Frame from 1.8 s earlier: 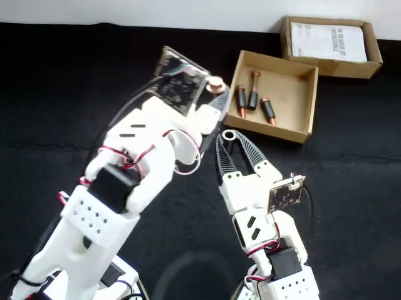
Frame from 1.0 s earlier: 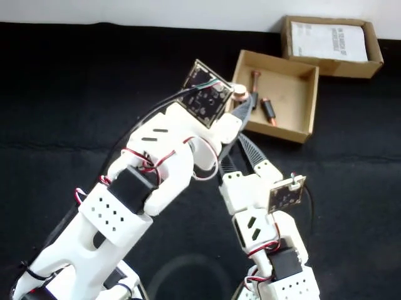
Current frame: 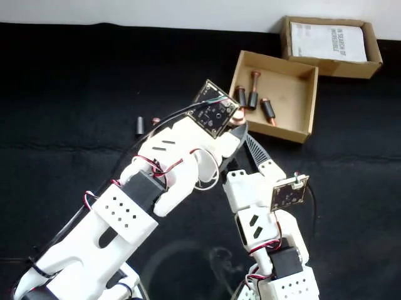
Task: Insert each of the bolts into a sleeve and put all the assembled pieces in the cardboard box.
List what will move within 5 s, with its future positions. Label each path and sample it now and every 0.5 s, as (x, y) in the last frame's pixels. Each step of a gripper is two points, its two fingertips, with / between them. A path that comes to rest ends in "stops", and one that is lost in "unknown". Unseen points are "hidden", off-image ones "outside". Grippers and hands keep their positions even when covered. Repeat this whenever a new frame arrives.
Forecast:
copper bolt: (235, 129) (234, 142) (236, 141) (250, 137) (266, 131) (269, 103) (291, 74) hidden hidden hidden hidden
black sleeve: hidden hidden (237, 142) (250, 138) (267, 132) (270, 103) (291, 71) hidden hidden hidden hidden
left gripper: (231, 119)/(246, 125) (222, 115)/(247, 133) (195, 113)/(203, 118) (161, 129)/(165, 131) (124, 150)/(128, 152) (117, 171)/(122, 172) (118, 180)/(123, 182) (109, 178)/(115, 180) (109, 178)/(115, 180) (109, 178)/(115, 180) (102, 176)/(108, 178)
right gripper: (227, 136)/(244, 133) (227, 136)/(246, 133) (228, 135)/(246, 132) (241, 130)/(259, 128) (257, 124)/(276, 123) (260, 94)/(279, 96) (284, 66)/(300, 67) (288, 78)/(302, 80) (284, 102)/(297, 104) (278, 109)/(298, 111) (250, 107)/(270, 106)

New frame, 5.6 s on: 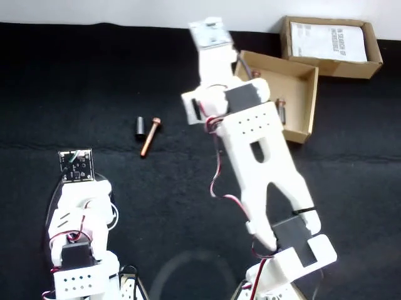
copper bolt: (150, 137) (150, 137) hidden hidden hidden (164, 147) (177, 160) stops
left gripper: (94, 174)/(100, 176) (76, 177)/(82, 177) (25, 205)/(30, 202) (7, 222)/(11, 217) (7, 222)/(11, 217) (7, 222)/(11, 217) (7, 222)/(11, 217) (9, 220)/(13, 216) (11, 218)/(15, 214) (15, 216)/(19, 212) (23, 211)/(28, 207)
right gripper: (216, 103)/(236, 99) (162, 111)/(180, 104) (139, 120)/(156, 112) (132, 129)/(147, 123) (142, 129)/(154, 124) (158, 131)/(167, 127) (175, 123)/(185, 119) (218, 72)/(231, 70) (302, 93)/(318, 94) (383, 154)/(400, 157) outside

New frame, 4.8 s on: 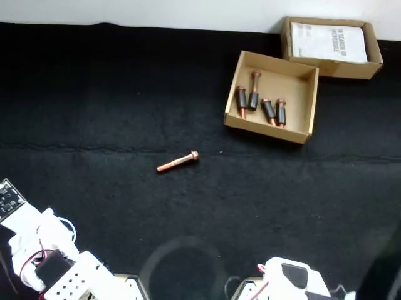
black sleeve: hidden (392, 245) (362, 183) (342, 159) (327, 150) (315, 142) (315, 137) (316, 134) (319, 136) stops
left gripper: (21, 212)/(25, 209) (27, 209)/(31, 206) (28, 208)/(33, 205) (49, 202)/(54, 200) (75, 194)/(81, 194) (100, 187)/(106, 188) (121, 180)/(127, 185) (146, 170)/(151, 180) (176, 155)/(181, 174) (185, 150)/(190, 167) (186, 152)/(190, 163)
right gripper: outside (375, 232)/(400, 238) (352, 168)/(379, 172) (335, 146)/(359, 149) (321, 138)/(341, 141) (310, 131)/(327, 133) (310, 126)/(327, 127) (311, 124)/(328, 125) (314, 125)/(331, 126) stops

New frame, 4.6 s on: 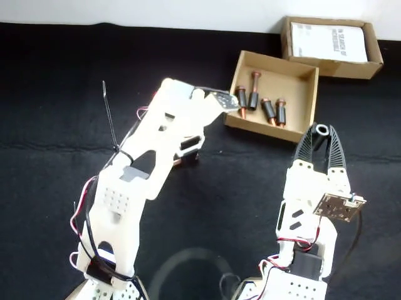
copper bolt: (178, 161) (178, 161) (178, 161) hidden (214, 77) (219, 77) (175, 113) (181, 118) (221, 103) (237, 108) (237, 120)
black sleeve: (320, 137) (318, 139) (307, 144) (283, 150) (268, 146) (269, 144) (269, 144) (263, 145) (254, 146) (248, 147) (247, 147)
left gripper: (186, 149)/(191, 166) (186, 152)/(190, 163) (192, 136)/(197, 143) (202, 93)/(211, 97) (208, 58)/(220, 60) (214, 61)/(231, 66) (164, 93)/(184, 101) (170, 100)/(190, 107) (213, 89)/(230, 94) (231, 93)/(248, 98) (231, 108)/(246, 113)
right gripper: (315, 125)/(331, 127) (313, 127)/(329, 129) (301, 132)/(317, 134) (276, 140)/(292, 140) (261, 136)/(278, 135) (261, 134)/(278, 133) (261, 134)/(278, 133) (255, 134)/(272, 133) (245, 136)/(262, 134) (239, 137)/(255, 134) (238, 137)/(254, 134)

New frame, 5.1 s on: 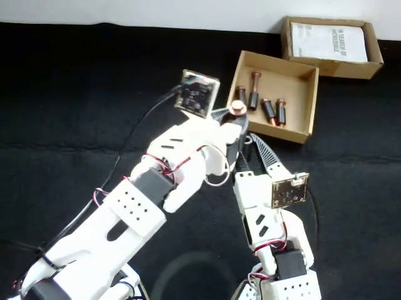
copper bolt: (236, 122) (239, 121) (242, 120) (243, 117) (243, 113) (242, 109) (243, 115) (248, 120) (249, 121) (248, 124) (247, 131)
left gripper: (230, 111)/(245, 116) (233, 110)/(248, 115) (236, 108)/(251, 113) (237, 104)/(253, 109) (237, 99)/(253, 104) (237, 94)/(254, 99) (237, 101)/(253, 106) (243, 107)/(258, 113) (244, 109)/(259, 114) (243, 112)/(258, 118) (241, 119)/(256, 126)

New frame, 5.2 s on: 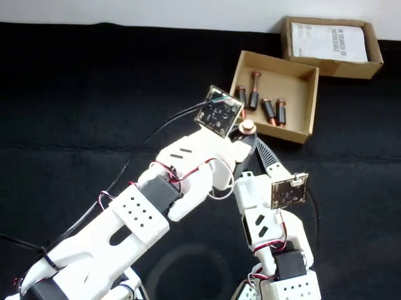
copper bolt: (246, 139) (246, 149) (246, 149) (257, 152) (267, 149) (278, 137) (289, 125) (301, 101) (311, 76) hidden hidden
black sleeve: hidden (247, 149) hidden hidden (267, 149) (278, 136) (289, 124) (296, 116) hidden hidden hidden
left gripper: (239, 128)/(254, 135) (239, 131)/(281, 152) (228, 116)/(275, 139) (172, 127)/(193, 137) (138, 139)/(143, 141) (136, 153)/(142, 156) (134, 168)/(140, 170) (131, 178)/(136, 180) (125, 181)/(130, 182) stops
right gripper: (238, 139)/(255, 137) (238, 139)/(254, 136) (238, 139)/(254, 136) (248, 141)/(266, 139) (258, 138)/(277, 137) (270, 126)/(289, 126) (281, 114)/(301, 116) (294, 90)/(313, 94) (307, 64)/(323, 68) (305, 74)/(319, 78) (295, 92)/(308, 96)

